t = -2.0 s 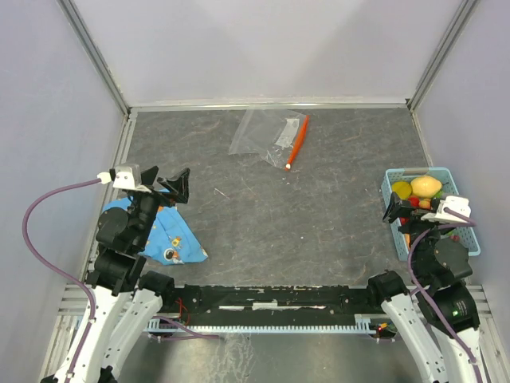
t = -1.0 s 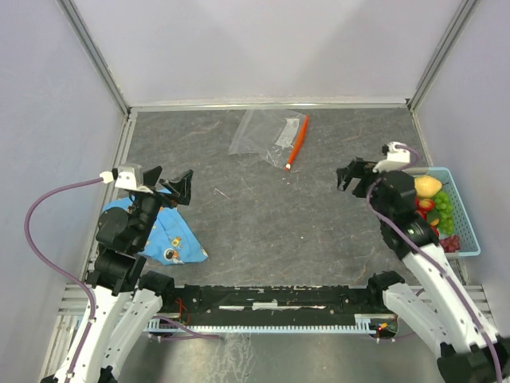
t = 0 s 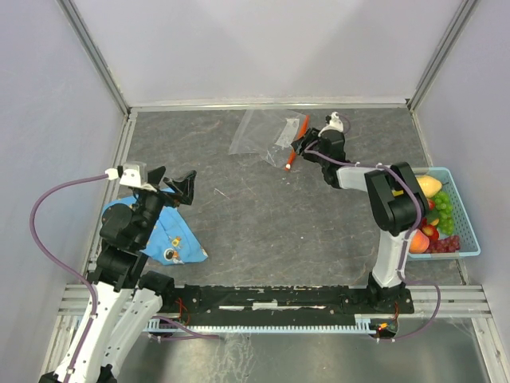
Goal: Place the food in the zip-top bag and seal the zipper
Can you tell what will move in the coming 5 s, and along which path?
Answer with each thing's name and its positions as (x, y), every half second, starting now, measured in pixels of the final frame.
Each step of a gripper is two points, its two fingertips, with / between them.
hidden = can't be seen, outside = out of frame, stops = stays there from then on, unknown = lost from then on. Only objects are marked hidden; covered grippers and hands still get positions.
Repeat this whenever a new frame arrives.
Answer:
clear zip-top bag with orange zipper: (269, 137) (271, 137) (273, 136) (287, 141) (278, 153) (267, 168) (256, 180) (248, 184) (242, 187) stops
robot's left gripper: (166, 166)/(193, 169) (167, 166)/(194, 169) (166, 166)/(194, 169) (176, 164)/(202, 167) (195, 170)/(216, 168) (214, 172)/(231, 167) (227, 168)/(243, 164) (224, 175)/(239, 171) (225, 176)/(234, 174) (228, 177)/(228, 177) (226, 179)/(226, 179)
robot's right gripper: (293, 143)/(303, 147) (289, 144)/(293, 146) (292, 138)/(292, 138) (298, 135)/(298, 135) (290, 158)/(290, 158) (270, 173)/(270, 173) (254, 189)/(254, 189) (244, 196)/(244, 196) (237, 197)/(237, 197) (232, 199)/(234, 197) (239, 191)/(254, 180)

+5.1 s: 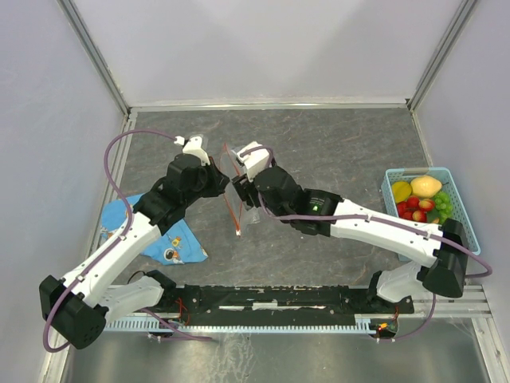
clear zip-top bag with orange zipper: (239, 188) (241, 190) (242, 187) (247, 187) (249, 186) (249, 185) (246, 182) (242, 186) (243, 196) stops
robot's left gripper: (227, 178)/(227, 178) (229, 179)/(229, 179) (228, 179)/(229, 179) (231, 183)/(235, 183) (232, 187)/(240, 186) (230, 185)/(230, 185) (226, 163)/(226, 163) (231, 173)/(231, 173) (238, 181)/(238, 181) stops
robot's right gripper: (240, 188)/(258, 175) (240, 184)/(257, 174) (254, 177)/(254, 177) (254, 176)/(254, 176) (256, 177)/(256, 177) (265, 176)/(265, 176) (272, 174)/(272, 174) (270, 184)/(270, 184) (272, 185)/(289, 182) (319, 178)/(342, 178) (364, 180)/(388, 189)

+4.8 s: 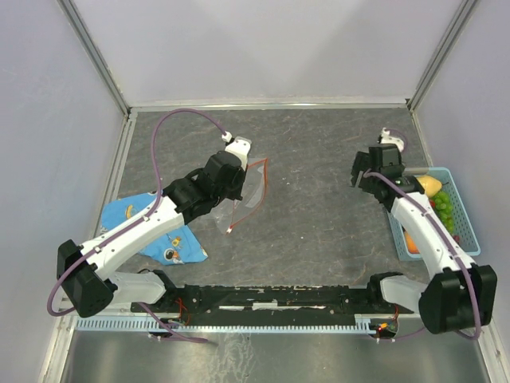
light blue fruit basket: (430, 213) (430, 213) (411, 203) (390, 191) (382, 188) stops
orange peach: (417, 241) (415, 239) (396, 227) (379, 215) (374, 211) (374, 211) (374, 211) (373, 212) (369, 212) stops
pale yellow lemon: (426, 186) (426, 186) hidden (388, 165) (381, 161) hidden (381, 160) stops
robot's right gripper: (354, 179)/(379, 186) (367, 181)/(390, 190) (353, 164)/(372, 171) (329, 151)/(347, 155) (333, 154)/(353, 158) (361, 178)/(384, 186) (367, 199)/(390, 209) (362, 203)/(384, 215) (357, 203)/(378, 214) (359, 204)/(378, 213) (363, 195)/(382, 205)

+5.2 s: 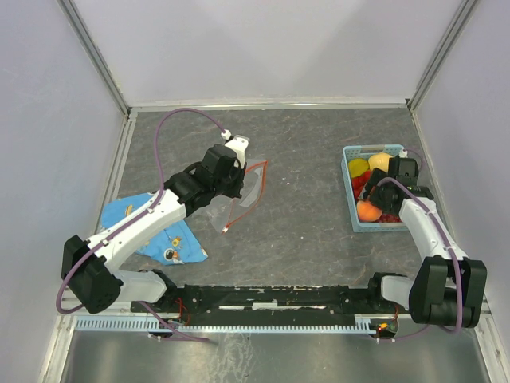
orange peach: (369, 210) (368, 213) (367, 213) (365, 213) (365, 210) (349, 198) (307, 183) (274, 179) (264, 184) (255, 189) (245, 197)
robot's right gripper: (361, 198)/(380, 207) (357, 206)/(379, 216) (355, 207)/(377, 217) (352, 206)/(373, 215) (355, 203)/(374, 211) (349, 186)/(367, 194) (302, 171)/(317, 173) (257, 172)/(271, 171) (251, 178)/(266, 176) (247, 183)/(264, 181) (249, 182)/(268, 178)

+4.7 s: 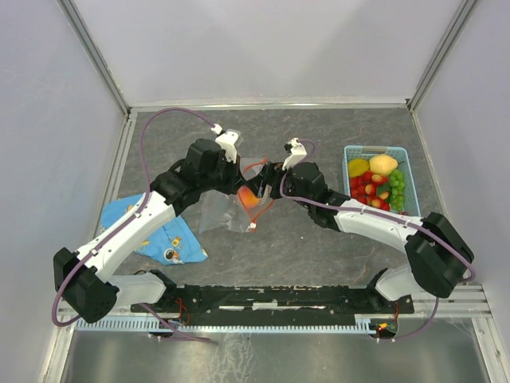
orange peach: (249, 196) (240, 198) (231, 200) stops
pale yellow lemon: (382, 164) (382, 164) (382, 164) hidden (382, 164) (382, 164) (381, 164) (381, 166) (377, 166) (360, 162) (326, 168)
robot's right gripper: (247, 183)/(265, 180) (257, 181)/(278, 175) (299, 166)/(324, 163) (348, 158)/(373, 166) (360, 155)/(382, 166) (374, 153)/(392, 168) (376, 156)/(391, 171) (373, 161)/(388, 175) (375, 159)/(392, 173) (352, 153)/(372, 162) (314, 164)/(331, 164)

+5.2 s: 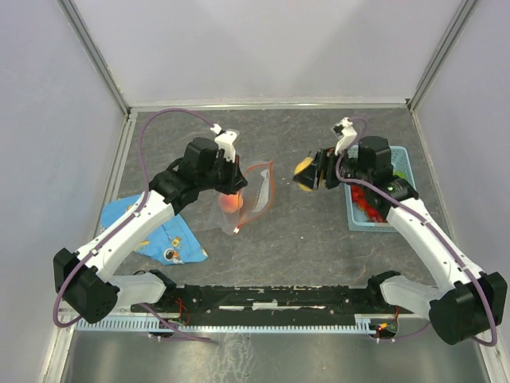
clear zip-top bag with orange zipper: (242, 198) (244, 200) (244, 204) (246, 206) (247, 206) (244, 206) (241, 205) (241, 204) (242, 203) (248, 197) (253, 191)
orange peach: (231, 202) (233, 203) (234, 206) (233, 211) (232, 208) (227, 213) (222, 219) (222, 217) (223, 216) (234, 215) (244, 213)
pale yellow lemon: (306, 174) (274, 194) (263, 194) (264, 185) (262, 181) (250, 192) (239, 203) (240, 202) (241, 201) (244, 195) (246, 190)
robot's right gripper: (294, 178)/(309, 173) (260, 204)/(269, 196) (252, 203)/(262, 196) (250, 187)/(265, 184) (247, 180)/(264, 183) (242, 177)/(260, 185) (247, 180)/(267, 182) (269, 192)/(285, 191) (274, 196)/(274, 196) (268, 182)/(268, 182) (276, 179)/(282, 178)

